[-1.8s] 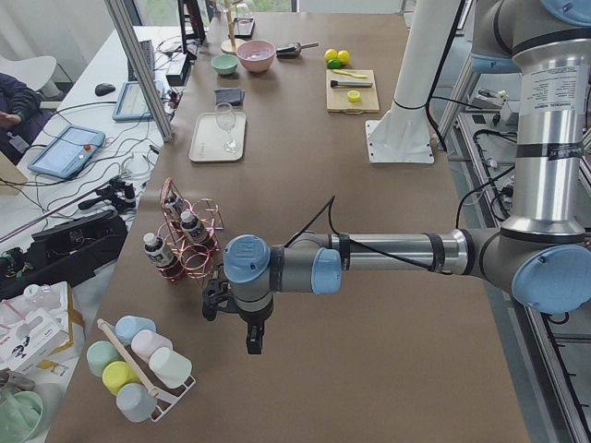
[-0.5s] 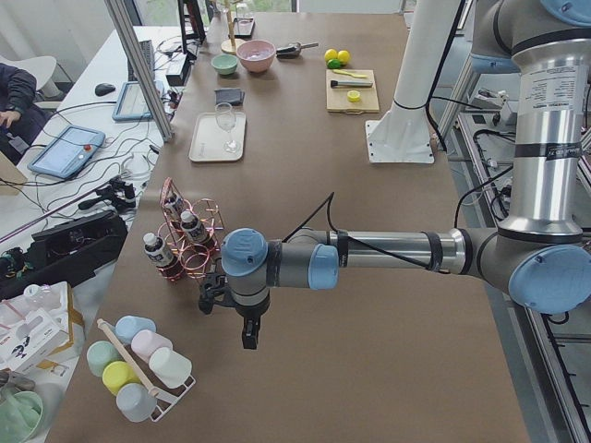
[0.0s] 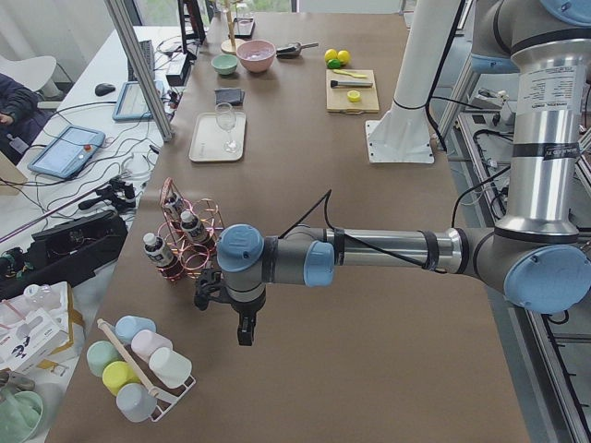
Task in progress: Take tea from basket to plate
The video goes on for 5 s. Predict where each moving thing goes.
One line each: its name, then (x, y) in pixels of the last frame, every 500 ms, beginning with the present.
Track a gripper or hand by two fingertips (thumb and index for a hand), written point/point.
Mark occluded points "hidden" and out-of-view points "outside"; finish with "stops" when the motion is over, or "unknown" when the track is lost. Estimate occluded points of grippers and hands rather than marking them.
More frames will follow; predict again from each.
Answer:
robot's left gripper: (249, 338)/(254, 304) (248, 336)/(254, 302) (236, 324)/(238, 290) (223, 296)/(215, 265) (215, 264)/(197, 238) (206, 238)/(184, 217) (198, 224)/(173, 206) (177, 211)/(151, 197) (175, 199)/(147, 189) (179, 197)/(150, 190) (172, 202)/(143, 196)

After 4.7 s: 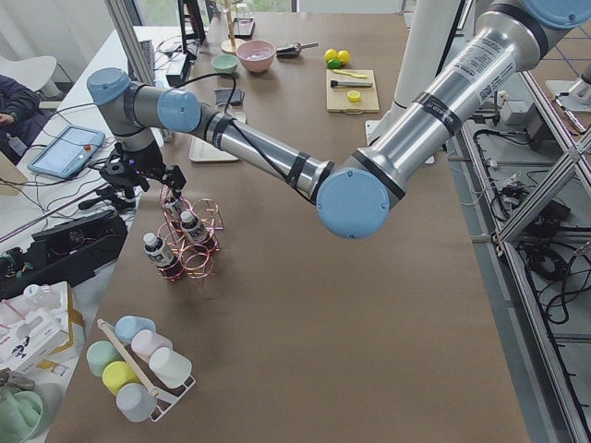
copper wire basket: (190, 236) (190, 236) (190, 236) (190, 236) (192, 229) (194, 220) (195, 210) (220, 178) (249, 140) (260, 138) (278, 133)
tea bottle with white cap: (163, 258) (163, 258) (163, 258) (163, 258) (163, 250) (165, 239) (166, 229) (192, 195) (225, 156) (241, 151) (262, 146)
tea bottle with white cap: (198, 234) (198, 234) (198, 234) (198, 234) (199, 226) (201, 216) (204, 207) (229, 174) (259, 137) (272, 134) (288, 129)
tea bottle with white cap: (178, 212) (178, 212) (178, 212) (178, 212) (180, 204) (182, 192) (183, 181) (208, 150) (239, 114) (248, 114) (263, 112)
robot's left gripper: (177, 200)/(148, 193) (171, 201)/(142, 196) (172, 199)/(143, 193) (174, 200)/(148, 195) (171, 199)/(155, 196) (168, 194)/(160, 193) (170, 170)/(162, 168) (189, 127)/(181, 125) (231, 90)/(223, 88) (253, 84)/(246, 83) (279, 81)/(273, 81)

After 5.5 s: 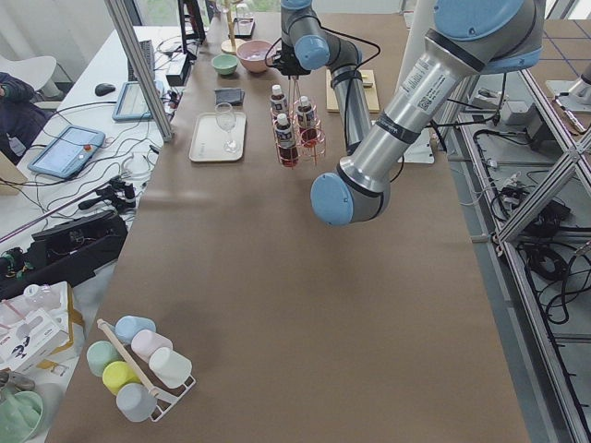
copper wire basket: (298, 128) (307, 125) (315, 121) (318, 119) (311, 121) (315, 121) stops
tea bottle with white cap: (285, 141) (294, 137) (303, 133) stops
tea bottle with white cap: (307, 123) (315, 119) (323, 115) (327, 113) (321, 117) (326, 117) stops
tea bottle with white cap: (280, 110) (289, 106) (298, 102) (303, 100) (297, 103) (304, 104) (311, 105) stops
person's hand: outside outside outside (1, 90)/(4, 96) (1, 90)/(4, 96) (1, 91)/(4, 96) (1, 91)/(4, 96) outside outside outside (7, 115)/(4, 128)
robot's left gripper: (296, 78)/(289, 78) (303, 74)/(297, 74) (313, 72)/(307, 72) (319, 73)/(313, 73) (319, 73)/(313, 73) (324, 78)/(319, 78) (325, 77)/(319, 78) (323, 78)/(317, 79) stops
robot's right gripper: outside outside outside outside outside outside outside outside (295, 9)/(298, 1) (288, 26)/(292, 19) (290, 48)/(296, 41)

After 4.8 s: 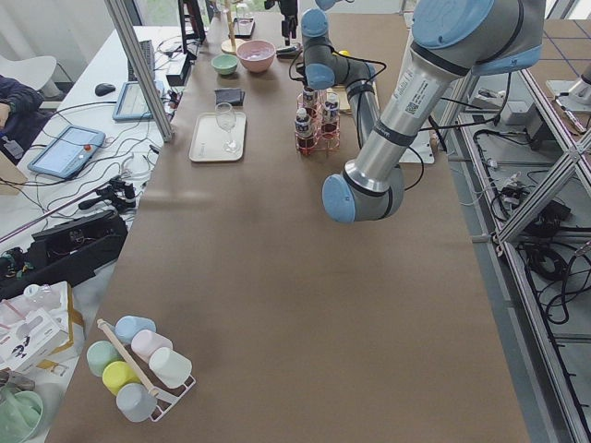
tea bottle with white cap: (309, 107) (308, 107) (308, 107) (307, 107) (307, 107) (307, 107) (307, 107) (308, 106) (309, 101) (305, 88) (297, 81)
person's hand: (6, 113)/(2, 126) (9, 119)/(8, 132) (11, 125)/(15, 138) (11, 127)/(16, 140) stops
robot's right gripper: (289, 43)/(294, 36) (292, 58)/(301, 51) (294, 67)/(303, 59) (303, 80)/(310, 69) (304, 86)/(310, 76) (307, 89)/(312, 80) (309, 89)/(313, 83) (311, 86)/(314, 82) (314, 80)/(316, 76) (309, 70)/(311, 66) (298, 57)/(301, 54)

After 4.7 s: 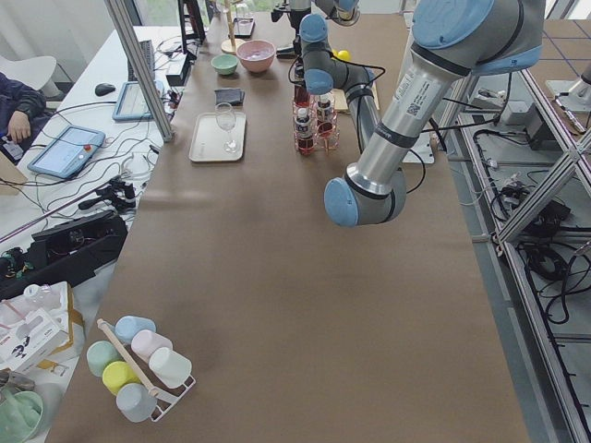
tea bottle with white cap: (301, 82) (294, 79) (286, 77) (278, 74) (258, 86) (238, 97) (224, 104) (221, 104) stops
robot's right gripper: (304, 64)/(306, 61) (295, 51)/(297, 48) (285, 47)/(288, 44) (267, 56)/(270, 52) (245, 71)/(247, 67) (232, 81)/(234, 78) (224, 87)/(226, 83) (221, 89)/(223, 85) (221, 91)/(223, 83) (224, 83)/(227, 72) (245, 61)/(246, 52)

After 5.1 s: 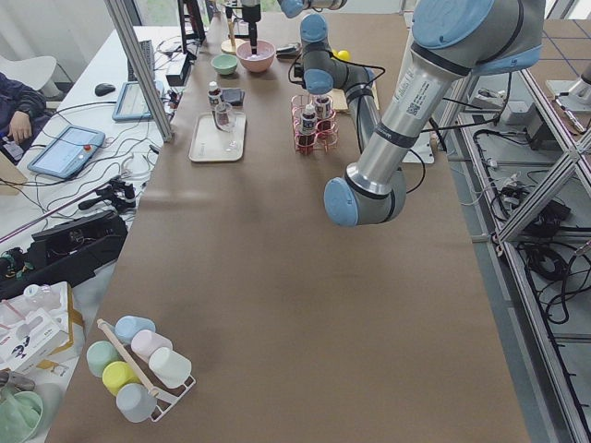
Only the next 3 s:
person's hand: (11, 130)/(17, 142) (8, 116)/(12, 126) (4, 102)/(8, 109) (2, 93)/(7, 98) (3, 94)/(8, 99) (43, 80)/(51, 82) (104, 59)/(115, 54)
robot's right gripper: (253, 56)/(253, 46) (279, 33)/(277, 24) (294, 13)/(291, 5) (305, 7)/outside stops

